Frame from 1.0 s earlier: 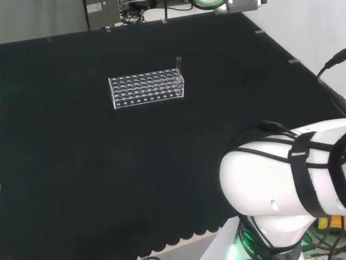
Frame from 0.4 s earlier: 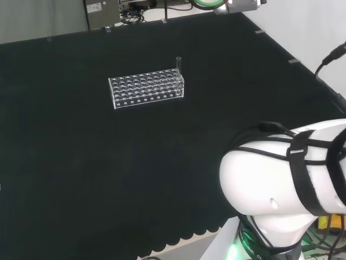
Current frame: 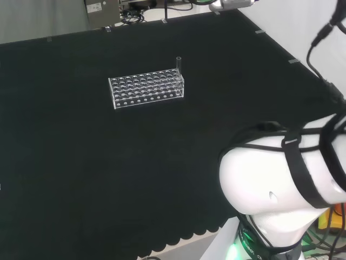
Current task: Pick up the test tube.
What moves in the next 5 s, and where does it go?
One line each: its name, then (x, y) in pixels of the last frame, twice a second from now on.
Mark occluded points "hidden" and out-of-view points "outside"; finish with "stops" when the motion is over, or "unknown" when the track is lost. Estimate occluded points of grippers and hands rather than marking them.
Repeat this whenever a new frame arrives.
robot's hand: outside outside (175, 13) (186, 20) (182, 37) (180, 46) (179, 56) (178, 66) (178, 68) (177, 68) (173, 67)

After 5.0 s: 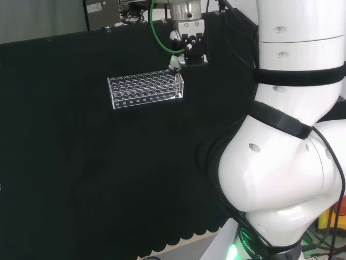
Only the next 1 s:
clear glass test tube: (177, 73) (176, 65) (183, 56)
robot's hand: (173, 67) (171, 55) (172, 41)

